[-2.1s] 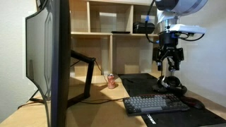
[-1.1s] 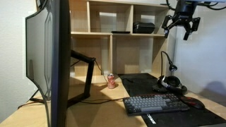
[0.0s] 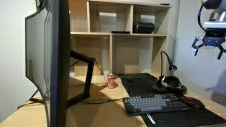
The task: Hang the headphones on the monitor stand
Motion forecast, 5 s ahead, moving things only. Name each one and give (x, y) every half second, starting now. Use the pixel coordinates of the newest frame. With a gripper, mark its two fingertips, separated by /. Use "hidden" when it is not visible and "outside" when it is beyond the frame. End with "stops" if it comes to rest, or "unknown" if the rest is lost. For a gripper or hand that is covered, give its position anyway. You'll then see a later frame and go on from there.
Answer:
black and silver headphones: (172, 85) (172, 85) (172, 85) (172, 85) (172, 85) (172, 85) (172, 85) (174, 71) (176, 58) (176, 49) (170, 37)
gripper: (217, 59)/(196, 56) (213, 68)/(193, 65) (199, 75)/(185, 71) (197, 82)/(183, 78) (191, 91)/(179, 86) (188, 95)/(178, 90) (185, 95)/(181, 92) (183, 89)/(181, 88) (190, 70)/(188, 69) (194, 55)/(192, 55) (190, 45)/(187, 44)

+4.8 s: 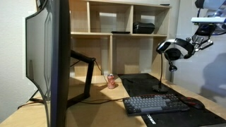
black and silver headphones: (175, 49) (163, 18) (158, 19) (136, 21) (122, 28) (104, 34) (101, 47) (94, 49) (89, 48) (84, 53) (79, 58)
gripper: (193, 55)/(190, 54) (186, 24)/(182, 23) (185, 22)/(181, 22) (162, 21)/(157, 21) (148, 22)/(144, 22) (119, 24)/(116, 25) (110, 39)/(108, 40) (99, 39)/(98, 40) (93, 37)/(92, 39) (84, 38)/(83, 39) (82, 48)/(81, 49)

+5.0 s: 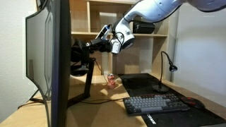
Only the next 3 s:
black and silver headphones: (79, 58) (80, 62) (80, 66) (86, 66) (83, 67) (80, 68) (80, 68)
gripper: (82, 48)/(81, 49) (81, 53)/(80, 55) (82, 52)/(81, 57) (87, 49)/(85, 53) (90, 52)/(87, 54) (83, 55)/(81, 56) (91, 63)/(88, 61)

